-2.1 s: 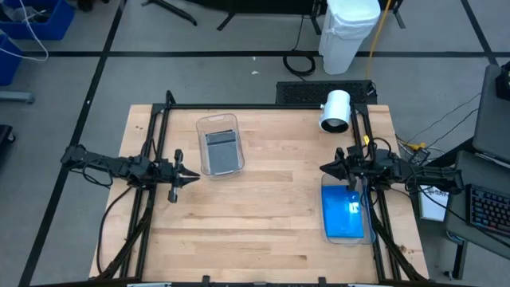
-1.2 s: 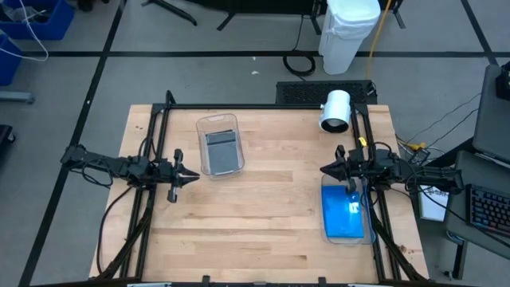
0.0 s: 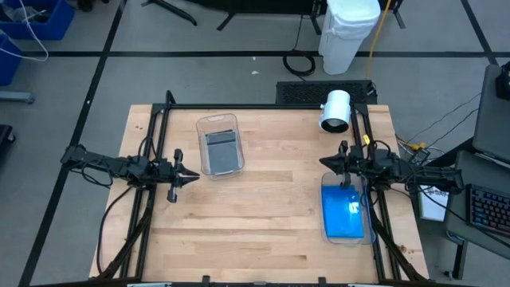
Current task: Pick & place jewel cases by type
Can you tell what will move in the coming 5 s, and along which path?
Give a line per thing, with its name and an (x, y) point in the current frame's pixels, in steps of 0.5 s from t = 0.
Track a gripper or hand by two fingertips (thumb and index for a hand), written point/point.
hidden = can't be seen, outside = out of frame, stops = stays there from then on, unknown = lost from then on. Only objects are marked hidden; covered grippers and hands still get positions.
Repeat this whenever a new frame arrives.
human hand: outside outside outside outside (25, 101)/(33, 105) (175, 33)/(180, 38) (304, 2)/(308, 6) outside outside outside outside
robot's left gripper: (201, 175)/(201, 178) (201, 175)/(201, 178) (201, 175)/(201, 178) (201, 175)/(201, 178) (201, 175)/(201, 178) (201, 175)/(201, 178) (198, 165)/(198, 168) (200, 161)/(200, 163) (206, 161)/(207, 163) (218, 162)/(219, 163) (231, 173)/(232, 175)

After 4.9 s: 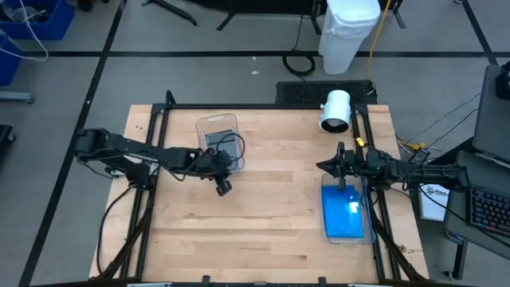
clear tub with grey jewel cases: (220, 144) (218, 156) (209, 175) (207, 182) stops
robot's left gripper: (231, 172)/(231, 174) (230, 186)/(231, 188) (225, 208)/(226, 210) (224, 211)/(225, 212) (232, 211)/(233, 213) (230, 203)/(234, 207) (230, 200)/(234, 205) (189, 208)/(192, 209) (168, 194)/(170, 194) (169, 185)/(171, 185) (166, 186)/(168, 186)

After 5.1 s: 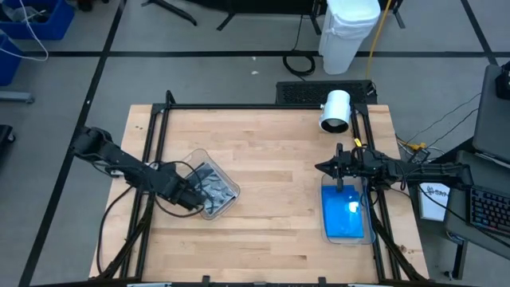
clear tub with grey jewel cases: (205, 184) (207, 181) (211, 177) (218, 174) stops
clear tub with blue jewel cases: (347, 208) (347, 208) (347, 208) (347, 208) (347, 208) (347, 208) (347, 208) (347, 208) (345, 209) (327, 210) (323, 209)
robot's left gripper: (166, 185)/(167, 185) (165, 176)/(167, 176) (181, 171)/(183, 171) (189, 159)/(190, 159) (199, 153)/(200, 154) (208, 171)/(209, 171) (212, 184)/(213, 185) (217, 185)/(217, 185) stops
robot's right gripper: (315, 167)/(315, 167) (315, 167)/(315, 167) (315, 167)/(315, 167) (315, 167)/(315, 167) (317, 175)/(317, 175) (329, 197)/(329, 197) (327, 203)/(327, 203) (339, 207)/(339, 207) (336, 214)/(336, 214) (315, 205)/(315, 205) (305, 200)/(305, 200)

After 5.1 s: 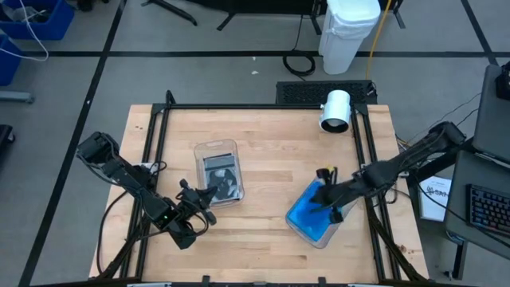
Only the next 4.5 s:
clear tub with blue jewel cases: (323, 209) (323, 209) (317, 203) (311, 196) (304, 189) (299, 186) (295, 186) (295, 187) (295, 184) (297, 180)
robot's right gripper: (308, 201)/(308, 201) (349, 223)/(349, 223) (347, 219)/(347, 219) (333, 192)/(333, 192) (330, 172)/(330, 172) (327, 157)/(327, 157) (315, 157)/(315, 157) (315, 227)/(313, 223) (304, 234)/(299, 224) (314, 220)/(311, 214)

